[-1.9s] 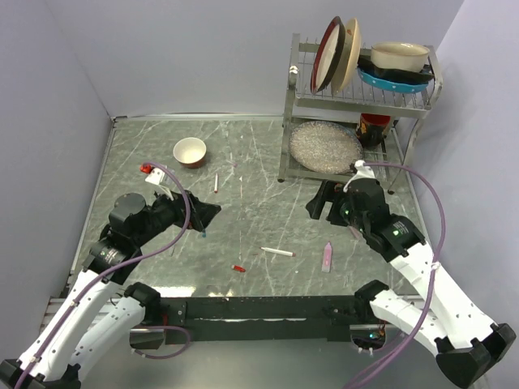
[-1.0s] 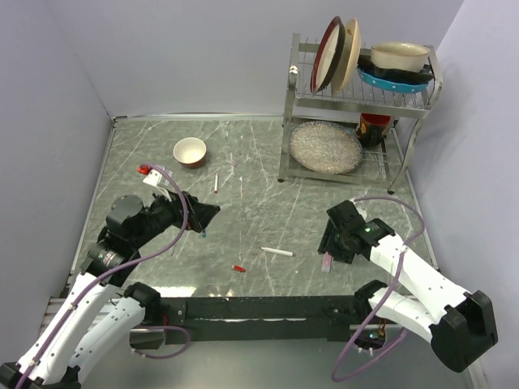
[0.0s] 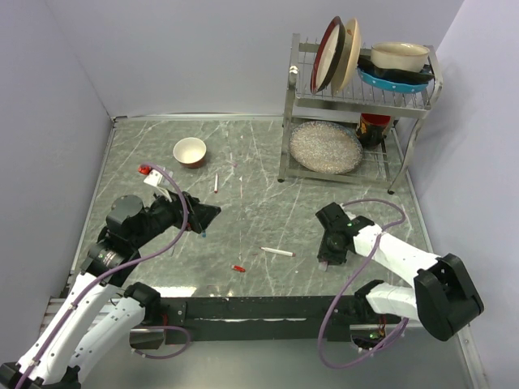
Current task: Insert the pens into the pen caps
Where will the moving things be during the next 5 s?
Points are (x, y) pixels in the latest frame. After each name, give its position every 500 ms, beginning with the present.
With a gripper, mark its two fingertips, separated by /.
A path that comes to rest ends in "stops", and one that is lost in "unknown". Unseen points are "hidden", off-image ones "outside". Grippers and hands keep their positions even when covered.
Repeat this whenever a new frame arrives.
pink highlighter pen: (325, 258) (290, 246) (255, 234) (246, 235) (242, 236) (239, 237) (240, 238) (250, 232) (275, 226) (293, 226) (297, 225)
robot's left gripper: (198, 199)/(219, 207) (220, 213)/(233, 213) (243, 224)/(253, 225) (252, 226)/(253, 227) (252, 225)/(251, 227) (248, 230)/(248, 231) (249, 231)/(248, 232) (240, 214)/(247, 218) (179, 171)/(189, 146) (145, 175)/(141, 154) (153, 170)/(149, 153)
robot's right gripper: (321, 260)/(328, 262) (279, 239)/(285, 239) (247, 242)/(253, 241) (240, 248)/(250, 245) (241, 256)/(244, 251) (237, 257)/(238, 254) (234, 256)/(236, 253) (238, 250)/(239, 249) (267, 242)/(269, 241) (284, 243)/(286, 242) (287, 240)/(289, 239)

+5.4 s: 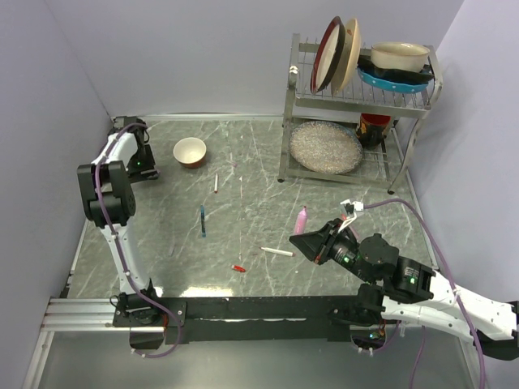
pink highlighter pen: (300, 224) (300, 223) (301, 221) (292, 226) (272, 233) (243, 241) (230, 235) (230, 230) (229, 226) (231, 222) (237, 228)
lilac highlighter cap: (153, 173) (154, 173) (155, 174) (179, 185) (203, 194) (223, 196) (223, 202) (224, 202) (225, 203) (228, 203) (235, 209)
robot's left gripper: (155, 179)/(151, 162) (156, 177)/(154, 167) (156, 178)/(156, 173) (165, 201)/(167, 196) (217, 193)/(222, 189) (224, 201)/(228, 200) (223, 207)/(228, 206) (220, 212)/(225, 211) (221, 214)/(226, 213) (221, 221)/(231, 222) (223, 212)/(230, 225)
robot's right gripper: (290, 237)/(292, 237) (291, 237)/(293, 236) (291, 235)/(293, 235) (286, 238)/(289, 237) (263, 251)/(265, 250) (240, 257)/(242, 256) (227, 251)/(230, 250) (226, 249)/(228, 248) (223, 244)/(226, 242) (229, 234)/(231, 233) (234, 248)/(235, 245)

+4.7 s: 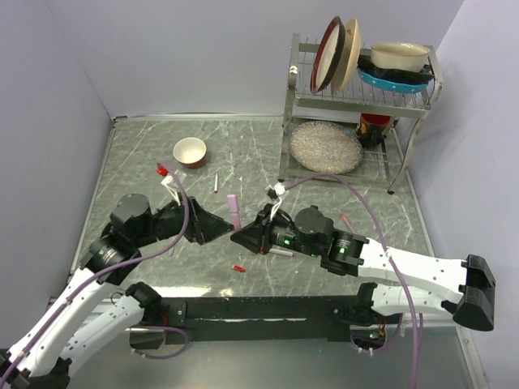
pink highlighter pen: (235, 220) (238, 233) (237, 238) (234, 239) (233, 240) (231, 238) (228, 234) (232, 223) (239, 209) hidden (251, 232)
lilac highlighter cap: (233, 203) (236, 214) (235, 217) (232, 221) (229, 224) (226, 224) (221, 221) (228, 211) (237, 198) hidden hidden
robot's left gripper: (222, 219)/(233, 225) (228, 208)/(234, 221) (232, 205)/(236, 219) (236, 207)/(238, 215) (233, 217)/(233, 220) (229, 218)/(229, 220) (224, 213)/(223, 215) (233, 198)/(238, 201) (196, 187)/(218, 190) (176, 209)/(201, 206) (180, 213)/(207, 209)
robot's right gripper: (232, 236)/(234, 234) (234, 252)/(234, 249) (233, 257)/(233, 254) (232, 259)/(232, 256) (230, 260)/(230, 257) (233, 256)/(234, 253) (231, 250)/(232, 247) (231, 229)/(232, 227) (240, 225)/(242, 224) (248, 242)/(252, 242) (246, 240)/(253, 241)

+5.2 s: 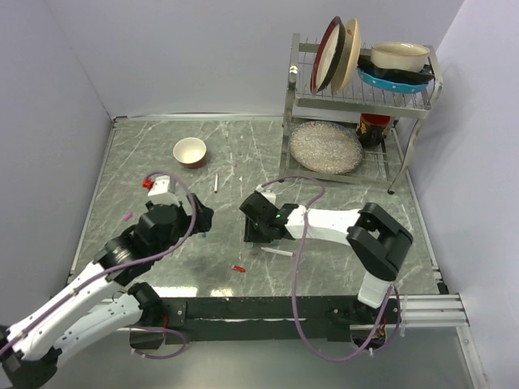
thin white pen with red tip: (216, 183) hidden (215, 183) (214, 185) (220, 196) (245, 212) (247, 213) (248, 214) (244, 211) (212, 212) (189, 214)
robot's left gripper: (184, 214)/(211, 210) (195, 185)/(216, 182) (208, 182)/(220, 181) (213, 185)/(215, 185) (220, 193)/(220, 193) (244, 215)/(244, 215) (249, 215)/(249, 215) (251, 216)/(254, 218) (252, 218)/(252, 218) (221, 215)/(221, 216) (195, 216)/(196, 217)
robot's right gripper: (246, 239)/(255, 240) (260, 232)/(268, 232) (271, 224)/(278, 223) (275, 222)/(282, 221) (270, 219)/(280, 221) (253, 202)/(262, 206) (247, 203)/(252, 205) (245, 201)/(245, 201) (242, 204)/(249, 205) (252, 216)/(264, 213) (228, 261)/(237, 253)

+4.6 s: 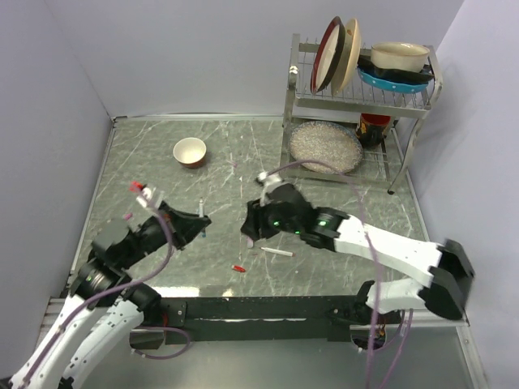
thin white pen with red tip: (201, 213) (184, 214) (184, 212) (183, 211) (188, 214) (196, 218) (204, 222) (208, 224) stops
small red pen cap: (238, 268) (238, 268) (238, 268) (238, 269) (237, 254) (233, 228) (230, 202) (221, 193) (210, 199) (207, 203) (207, 206)
robot's left gripper: (209, 218)/(209, 218) (193, 216)/(194, 216) (192, 215)/(192, 216) (192, 215)/(192, 216) (192, 215)/(192, 216) (192, 215)/(192, 216) (205, 220)/(205, 220) (217, 231)/(218, 231) stops
robot's right gripper: (242, 230)/(254, 224) (227, 266)/(235, 258) (230, 271)/(238, 263) (233, 270)/(239, 263) (233, 270)/(238, 265) (236, 268)/(237, 268) (227, 205)/(227, 205) (216, 186)/(217, 185) (208, 190)/(209, 190) (205, 195)/(205, 194) (205, 201)/(206, 200)

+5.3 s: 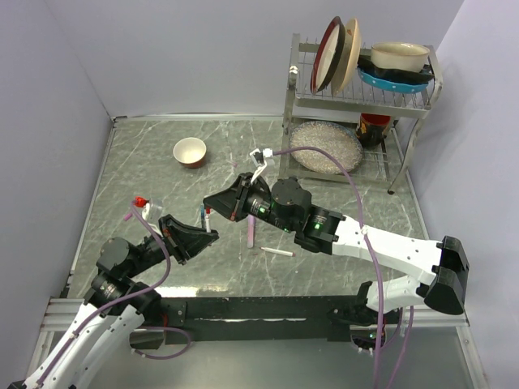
thin white pen with red tip: (208, 225) (209, 225) (209, 225) (209, 225) (209, 225) (210, 227) (211, 230) (219, 231) (225, 232) (232, 234) (236, 237)
small red pen cap: (208, 207) (207, 205) (208, 203) (208, 203) (208, 204) (209, 208) (210, 212) (221, 215) (228, 217) (235, 218) (239, 219)
robot's left gripper: (216, 232)/(217, 233) (217, 233)/(217, 233) (218, 233)/(218, 233) (218, 233)/(218, 233) (217, 233)/(218, 233) (217, 233)/(218, 233) (218, 234)/(218, 234) (226, 235)/(226, 235) (230, 238)/(230, 238) (233, 235)/(233, 236) (216, 217)/(231, 232)
robot's right gripper: (206, 200)/(206, 200) (205, 197)/(206, 197) (205, 196)/(206, 196) (207, 195)/(208, 195) (206, 196)/(207, 196) (205, 198)/(206, 198) (207, 205)/(208, 205) (220, 210)/(221, 210) (227, 216)/(227, 216) (233, 213)/(234, 213) (252, 198)/(253, 198)

